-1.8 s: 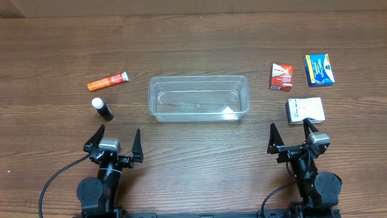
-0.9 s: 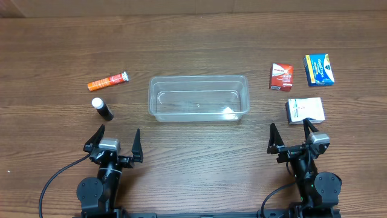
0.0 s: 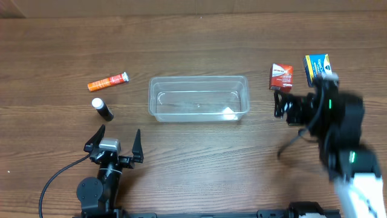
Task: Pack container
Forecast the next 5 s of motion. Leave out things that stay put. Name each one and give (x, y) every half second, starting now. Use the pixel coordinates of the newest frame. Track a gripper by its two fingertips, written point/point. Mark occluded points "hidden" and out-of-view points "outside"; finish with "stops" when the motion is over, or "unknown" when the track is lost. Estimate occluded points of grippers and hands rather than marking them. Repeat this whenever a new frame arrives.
blue and yellow box: (319, 70) (319, 70) (319, 70) (319, 70) (318, 70) (316, 70) (312, 59) (290, 43) (253, 68) (223, 94) (222, 98)
robot's right gripper: (276, 94)/(307, 96) (311, 42)/(345, 43) (318, 50)/(347, 55) (312, 64)/(340, 67) (303, 71)/(329, 73) (302, 72)/(326, 75) (306, 75)/(324, 78) (276, 47)/(297, 46) (221, 62)/(239, 51) (219, 101)/(228, 84) (222, 114)/(222, 93)

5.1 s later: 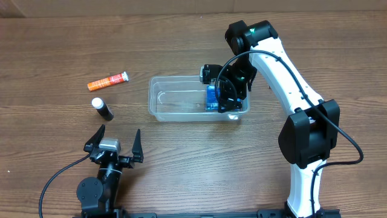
white box: (305, 111) (305, 111) (305, 111) (305, 112) (289, 104) (268, 93) (248, 83) (236, 85) (225, 91) (218, 94) (217, 94)
robot's right gripper: (222, 114)/(222, 93) (218, 92)/(235, 74) (307, 64)/(332, 83) (299, 102)/(315, 124) (298, 106)/(308, 119) (304, 82)/(318, 99) (255, 68)/(268, 87) (226, 77)/(236, 95) (216, 85)/(225, 103) (216, 76)/(229, 99) (291, 50)/(318, 64)

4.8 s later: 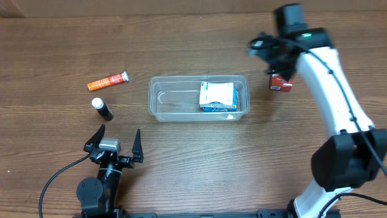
red box: (281, 77) (282, 78) (283, 78) (283, 79) (283, 79) (284, 79) (284, 79) (285, 78) (278, 76) (251, 76) (234, 90)
robot's right gripper: (256, 54)/(281, 71) (276, 66)/(302, 73) (272, 78)/(293, 83) (277, 72)/(297, 79) (276, 71)/(299, 77) (274, 77)/(296, 82) (274, 76)/(295, 81) (273, 82)/(291, 86) (276, 75)/(294, 80) (236, 83)/(256, 81) (217, 100)/(235, 90)

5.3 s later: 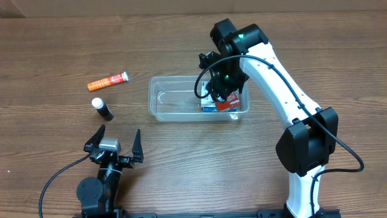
robot's left gripper: (105, 127)/(138, 131) (105, 127)/(138, 131) (105, 127)/(138, 131) (105, 127)/(138, 131) (105, 127)/(138, 131) (105, 127)/(138, 131) (105, 127)/(138, 131) (98, 119)/(133, 122) (97, 101)/(129, 96) (80, 111)/(109, 96) (93, 113)/(107, 105)
robot's right gripper: (216, 102)/(231, 87) (225, 95)/(244, 91) (217, 107)/(233, 107) (215, 105)/(230, 105) (222, 88)/(246, 87) (313, 61)/(341, 76) (337, 65)/(364, 84) stops

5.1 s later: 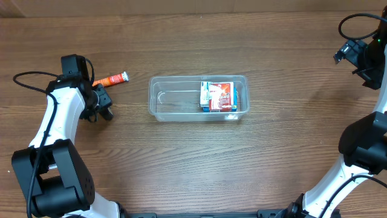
dark bottle with white cap: (103, 109) (101, 105) hidden hidden hidden hidden hidden (165, 96) stops
robot's left gripper: (94, 111)/(105, 104) (96, 108)/(102, 105) (118, 73)/(125, 72) (173, 68)/(180, 68) (164, 92)/(170, 91) (160, 91)/(177, 91) (147, 63)/(172, 63) (83, 87)/(112, 82) (89, 75)/(115, 82) (93, 63)/(118, 74) (114, 77)/(122, 81)

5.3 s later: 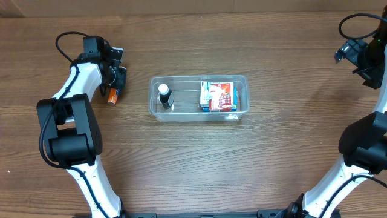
orange tube with white cap: (116, 85) (154, 86) (177, 99) (177, 116) stops
robot's left gripper: (117, 81)/(122, 82) (138, 68)/(144, 69) (184, 103)/(185, 108) (186, 99)/(188, 113) (184, 64)/(200, 92) (162, 73)/(196, 88) (136, 43)/(172, 61) (110, 115)/(145, 124) (110, 127)/(142, 132) stops
robot's right gripper: (338, 64)/(364, 83) (338, 64)/(364, 83) (338, 64)/(364, 83) (338, 64)/(364, 83) (338, 64)/(364, 83) (338, 64)/(364, 83) (338, 64)/(364, 83) (338, 63)/(364, 83) (338, 64)/(364, 83) (336, 63)/(363, 82) (320, 31)/(356, 45)

